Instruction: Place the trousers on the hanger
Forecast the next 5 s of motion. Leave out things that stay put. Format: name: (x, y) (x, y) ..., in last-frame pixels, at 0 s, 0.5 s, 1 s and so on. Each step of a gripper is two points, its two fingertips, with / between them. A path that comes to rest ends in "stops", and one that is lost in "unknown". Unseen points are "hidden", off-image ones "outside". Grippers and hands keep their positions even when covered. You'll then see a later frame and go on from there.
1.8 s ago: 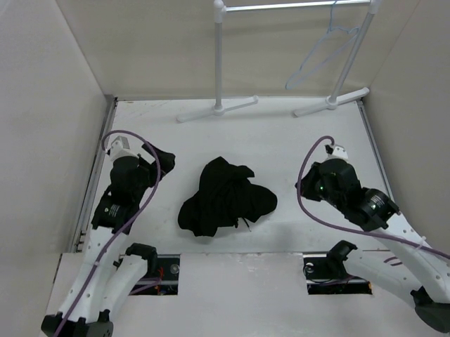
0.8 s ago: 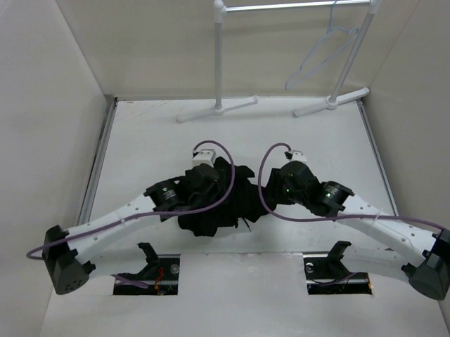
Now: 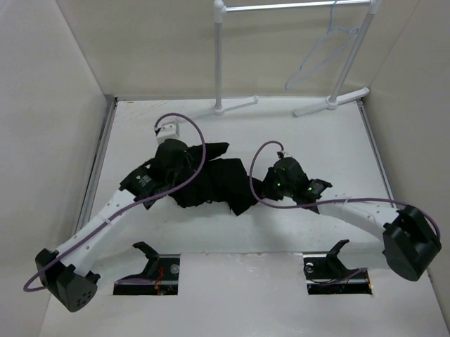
black trousers: (212, 179) (222, 170) (243, 163) (235, 159) (225, 182) (221, 190) (221, 190) (222, 187) (226, 180) (236, 193) (236, 192)
robot's left gripper: (187, 162)/(189, 162) (96, 90)/(98, 88) (132, 129)/(133, 128) (108, 109)/(109, 107) (133, 193)/(142, 182) (183, 152)/(195, 144) (205, 143)/(212, 140) (196, 136)/(197, 136) (146, 97)/(147, 96) (132, 126)/(133, 125) (133, 126)/(134, 125)
robot's right gripper: (255, 191)/(255, 191) (295, 114)/(295, 114) (291, 159)/(291, 159) (323, 136)/(323, 136) (310, 197)/(313, 200) (267, 199)/(283, 200) (269, 206)/(285, 206) (281, 199)/(281, 199) (336, 179)/(336, 179) (332, 188)/(338, 195) (315, 165)/(326, 173)

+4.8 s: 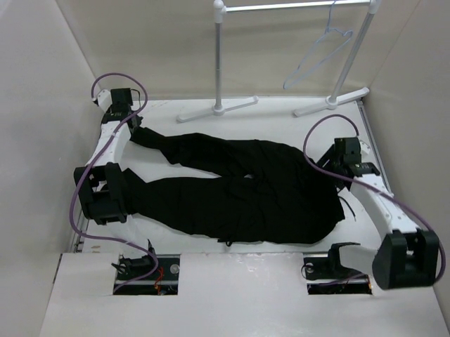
black trousers: (236, 193) (236, 190) (235, 180) (233, 163) (224, 171) (224, 171) (224, 171) (224, 170) (226, 170) (236, 172) (240, 173)
robot's left gripper: (133, 126)/(134, 125) (131, 127)/(132, 126) (117, 125)/(118, 123) (95, 105)/(96, 103) (108, 165)/(112, 153) (139, 134)/(142, 131) (117, 147)/(119, 144) (135, 148)/(140, 139) (171, 180)/(179, 173) (158, 190)/(166, 182) (147, 181)/(155, 172)
robot's right gripper: (318, 168)/(332, 179) (324, 161)/(324, 161) (345, 144)/(345, 144) (358, 133)/(358, 133) (354, 150)/(354, 150) (346, 144)/(346, 144) (350, 134)/(350, 134) (353, 149)/(353, 150) (342, 185)/(346, 193) (356, 187)/(356, 187) (346, 182)/(354, 193)

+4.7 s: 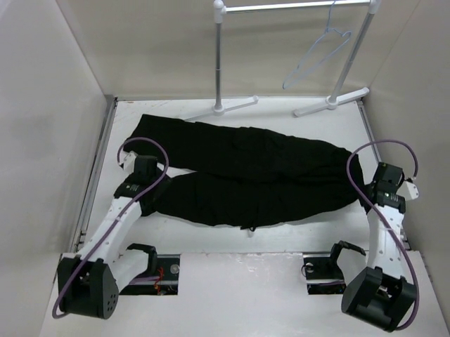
black trousers: (240, 173) (241, 174) (241, 174) (241, 174) (242, 170) (239, 173) (232, 174) (228, 174) (228, 174) (229, 171) (231, 170)
robot's left gripper: (160, 188)/(168, 180) (135, 184)/(142, 173) (135, 175)/(142, 167) (141, 167)/(142, 166) (106, 154)/(106, 153) (102, 210)/(103, 208) (88, 183)/(88, 181) (85, 181)/(88, 168) (126, 177)/(132, 166) (135, 187)/(141, 175) (123, 217)/(127, 205)
robot's right gripper: (361, 195)/(362, 196) (326, 181)/(327, 182) (281, 198)/(285, 199) (287, 191)/(292, 192) (290, 183)/(297, 185) (292, 184)/(302, 188) (317, 184)/(321, 189) (315, 194)/(320, 200) (314, 208)/(323, 219) (335, 197)/(340, 204) (309, 183)/(323, 196)

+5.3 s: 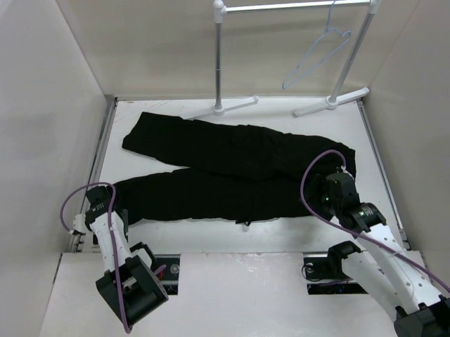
black trousers: (231, 170) (231, 170) (234, 169) (237, 158) (238, 150) (244, 144) stops
robot's left gripper: (123, 238)/(124, 225) (118, 209)/(119, 207) (117, 186)/(117, 184) (108, 178)/(108, 176) (113, 114)/(113, 113) (132, 113)/(138, 105) (128, 147)/(133, 135) (138, 136)/(139, 133) (130, 140)/(131, 138) (126, 163)/(130, 152) (133, 155)/(135, 149)
robot's right gripper: (296, 196)/(311, 207) (314, 196)/(322, 206) (336, 208)/(340, 216) (348, 188)/(348, 188) (347, 149)/(347, 149) (342, 128)/(348, 140) (329, 135)/(337, 147) (312, 149)/(320, 160) (305, 159)/(315, 171) (310, 154)/(320, 166) (314, 161)/(323, 174)

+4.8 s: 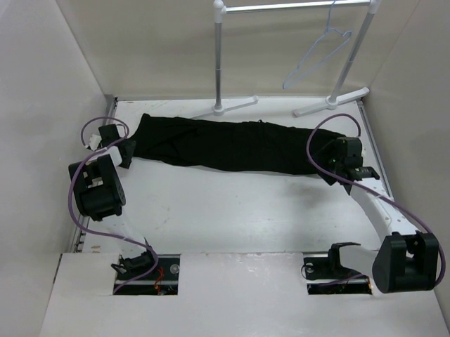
black trousers: (244, 145) (244, 145) (240, 145) (238, 143) (235, 172) (233, 175) stops
robot's left gripper: (130, 160)/(134, 148) (133, 154)/(133, 152) (126, 151)/(126, 150) (122, 154)/(122, 152) (106, 182)/(106, 180) (102, 168)/(107, 155) (128, 158)/(133, 151) (119, 151)/(120, 150) (115, 154)/(121, 144) (134, 167)/(139, 159) (126, 157)/(127, 156)
robot's right gripper: (309, 159)/(319, 172) (342, 163)/(349, 180) (346, 163)/(351, 177) (351, 159)/(351, 159) (353, 182)/(353, 182) (351, 163)/(358, 181) (313, 167)/(319, 173) (322, 180)/(327, 187) (325, 177)/(331, 186) stops

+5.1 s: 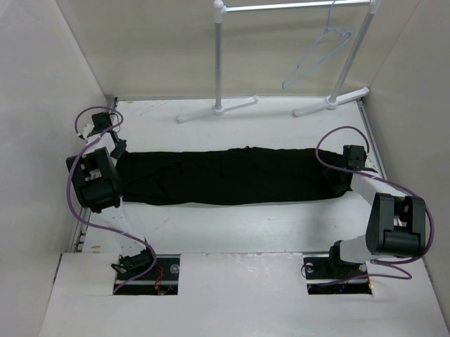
black trousers: (231, 176) (231, 176) (231, 176) (232, 175) (263, 171) (284, 175) (242, 181) (240, 182) stops
robot's left gripper: (121, 155)/(123, 152) (137, 147)/(143, 138) (170, 169)/(179, 162) (167, 167)/(175, 159) (181, 154)/(190, 147) (172, 148)/(182, 140) (140, 165)/(148, 154) (185, 161)/(197, 155) (205, 155)/(216, 155) (202, 159)/(203, 159) (189, 149)/(199, 145)
robot's right gripper: (324, 177)/(330, 186) (326, 162)/(335, 177) (346, 176)/(353, 196) (344, 178)/(345, 181) (385, 141)/(386, 144) (324, 121)/(326, 123) (189, 173)/(211, 175) (264, 167)/(266, 168) (301, 199)/(311, 206) (299, 205)/(299, 205) (300, 199)/(305, 204)

